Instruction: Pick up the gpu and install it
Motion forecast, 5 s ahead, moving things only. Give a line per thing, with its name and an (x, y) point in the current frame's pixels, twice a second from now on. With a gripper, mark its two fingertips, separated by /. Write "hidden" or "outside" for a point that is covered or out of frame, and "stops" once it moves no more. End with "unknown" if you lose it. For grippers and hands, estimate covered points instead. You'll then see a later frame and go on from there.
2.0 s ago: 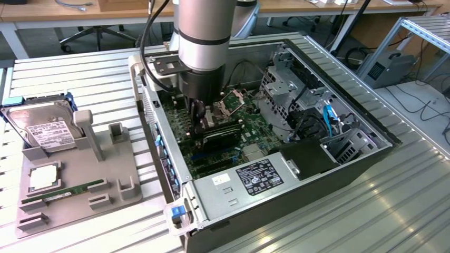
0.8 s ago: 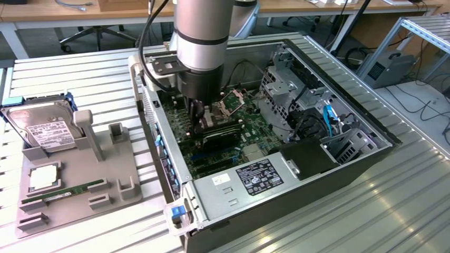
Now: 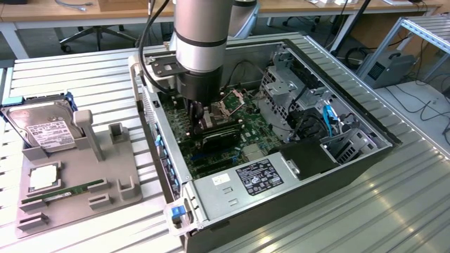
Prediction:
gripper: (195, 137)/(195, 137) (195, 137)/(195, 137) (196, 134)/(196, 134) (200, 132)/(201, 132) (207, 131)/(207, 131) (213, 131)/(213, 132) (218, 131)/(218, 131) (219, 131)/(219, 131) (218, 132)/(218, 133) (218, 135)/(218, 135) (217, 136)/(217, 137)

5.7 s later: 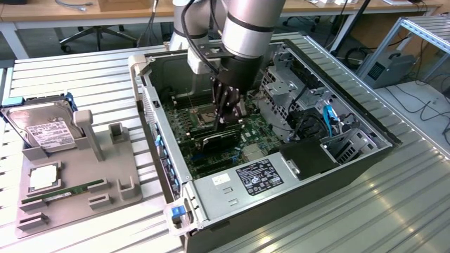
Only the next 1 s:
gripper: (219, 129)/(219, 129) (221, 126)/(221, 126) (227, 124)/(228, 124)

